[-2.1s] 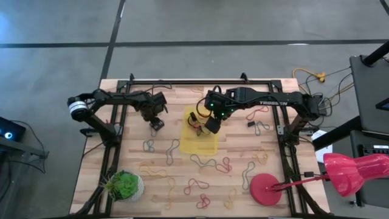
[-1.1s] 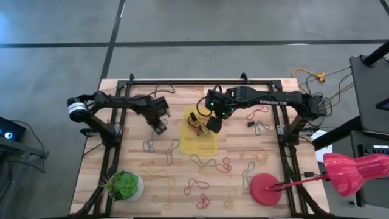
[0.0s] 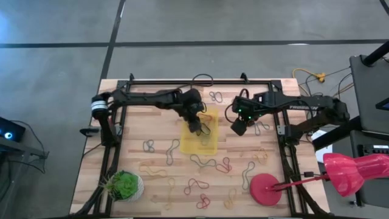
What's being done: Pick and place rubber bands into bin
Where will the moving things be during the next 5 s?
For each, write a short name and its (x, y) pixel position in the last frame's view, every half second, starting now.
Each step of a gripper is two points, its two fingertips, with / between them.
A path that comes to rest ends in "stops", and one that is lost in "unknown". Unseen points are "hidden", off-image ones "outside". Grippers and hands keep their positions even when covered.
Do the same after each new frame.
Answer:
red rubber band: hidden (257, 113) (257, 113) (257, 113) (257, 113) (257, 113) (254, 112) (242, 112) (214, 123) (198, 129) (196, 128)
robot's left gripper: (199, 122)/(200, 125) (179, 97)/(182, 102) (167, 106)/(170, 111) (171, 104)/(174, 109) (171, 104)/(174, 109) (171, 104)/(174, 109) (171, 105)/(174, 110) (171, 105)/(174, 110) (172, 104)/(175, 109) (166, 118)/(168, 122) (161, 131)/(163, 136)
robot's right gripper: (237, 124)/(241, 118) (216, 103)/(222, 99) (235, 109)/(240, 104) (245, 115)/(253, 115) (250, 112)/(256, 116) (255, 112)/(257, 113) (255, 111)/(255, 111) (239, 102)/(239, 102) (207, 117)/(207, 117) (198, 127)/(203, 123) (219, 150)/(223, 142)

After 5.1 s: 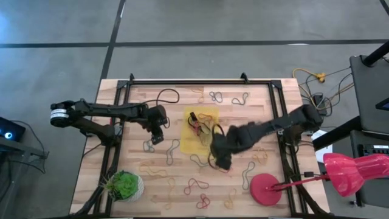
red rubber band: (224, 165) hidden hidden hidden hidden hidden hidden hidden hidden (193, 137) (193, 137)
robot's left gripper: (161, 131)/(163, 136) (163, 130)/(164, 135) (163, 126)/(164, 131) (166, 123)/(169, 128) (170, 127)/(172, 132) (175, 127)/(176, 132) (177, 125)/(179, 130) (176, 125)/(178, 130) (170, 128)/(172, 133) (173, 142)/(176, 146) (179, 172)/(180, 177)
robot's right gripper: (222, 155)/(225, 146) (231, 178)/(231, 169) (227, 179)/(227, 170) (230, 178)/(230, 169) (225, 174)/(224, 170) (223, 171)/(223, 171) (217, 150)/(217, 150) (199, 135)/(199, 135) (200, 140)/(202, 133) (209, 156)/(211, 148) (212, 184)/(215, 175)

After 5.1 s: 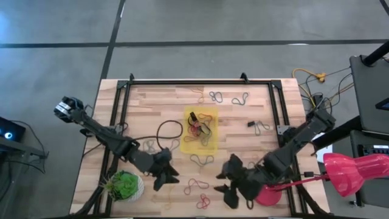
robot's left gripper: (179, 176)/(179, 181) (176, 184)/(175, 189) (176, 183)/(174, 188) (182, 174)/(181, 179) (184, 173)/(182, 177) (184, 173)/(182, 177) (184, 173)/(182, 177) (186, 170)/(183, 175) (181, 138)/(183, 143) (150, 136)/(154, 141) (147, 139)/(151, 144)
robot's right gripper: (213, 186)/(215, 177) (213, 186)/(215, 177) (213, 187)/(216, 179) (221, 191)/(223, 182) (222, 175)/(225, 167) (221, 172)/(225, 165) (220, 171)/(224, 163) (215, 158)/(219, 150) (205, 130)/(211, 125) (213, 115)/(220, 110) (214, 117)/(219, 111)

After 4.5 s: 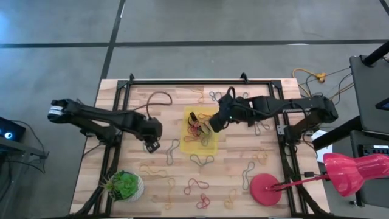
blue rubber band: (148, 146) (148, 146) (148, 146) (150, 147) (168, 142) (185, 138) (196, 136) (197, 138) stops
small black clip: (251, 124) (251, 124) (251, 124) (251, 124) (251, 124) (251, 124) (251, 124) (251, 124) hidden (251, 124) (242, 129)
robot's left gripper: (150, 136)/(154, 141) (147, 139)/(151, 144) (148, 143)/(152, 147) (150, 146)/(153, 149) (162, 142)/(162, 142) (191, 122)/(191, 122) (193, 125)/(196, 131) (172, 136)/(174, 142) (172, 129)/(174, 135) stops
robot's right gripper: (213, 115)/(220, 110) (214, 117)/(219, 111) (214, 118)/(219, 112) (213, 117)/(219, 111) (214, 116)/(219, 110) (221, 118)/(226, 112) (226, 121)/(230, 114) (226, 121)/(230, 114) (247, 126)/(253, 121) (246, 126)/(253, 123) (248, 125)/(250, 123)

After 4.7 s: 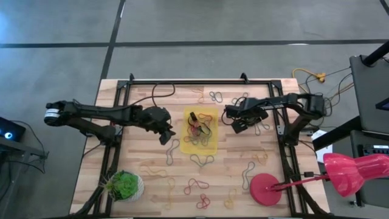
small black clip: (251, 124) (236, 132) (220, 140) (205, 148) stops
grey rubber band: (240, 99) hidden hidden hidden (240, 99) (240, 99) (240, 99) (239, 101) (233, 107) (216, 110) (204, 124)
robot's right gripper: (247, 126)/(253, 123) (246, 119)/(246, 119) (214, 114)/(214, 114) (207, 115)/(211, 109) (236, 98)/(241, 92) (238, 101)/(241, 97) (239, 106)/(241, 102) (239, 108)/(239, 108) (232, 106)/(232, 106) (212, 112)/(212, 112) (204, 125)/(206, 123)

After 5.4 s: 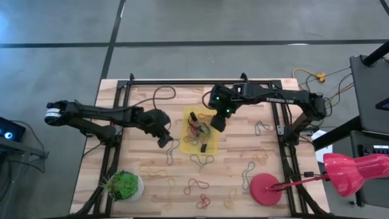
grey rubber band: (172, 151) (172, 151) (172, 151) (172, 151) (172, 151) (175, 150) (190, 135) (202, 134) (200, 137) stops
robot's left gripper: (170, 134)/(173, 139) (165, 143)/(169, 148) (169, 147)/(173, 152) (170, 146)/(174, 150) (169, 149)/(170, 150) (178, 145)/(178, 145) (190, 127)/(190, 127) (202, 129)/(204, 132) (196, 123)/(200, 130) (192, 120)/(196, 128) (191, 122)/(195, 129)
robot's right gripper: (212, 125)/(214, 120) (221, 122)/(223, 116) (222, 122)/(224, 115) (222, 122)/(224, 115) (222, 122)/(224, 115) (222, 122)/(224, 115) (222, 120)/(224, 113) (235, 119)/(237, 112) (256, 128)/(262, 123) (259, 127)/(264, 123) (261, 127)/(265, 122)

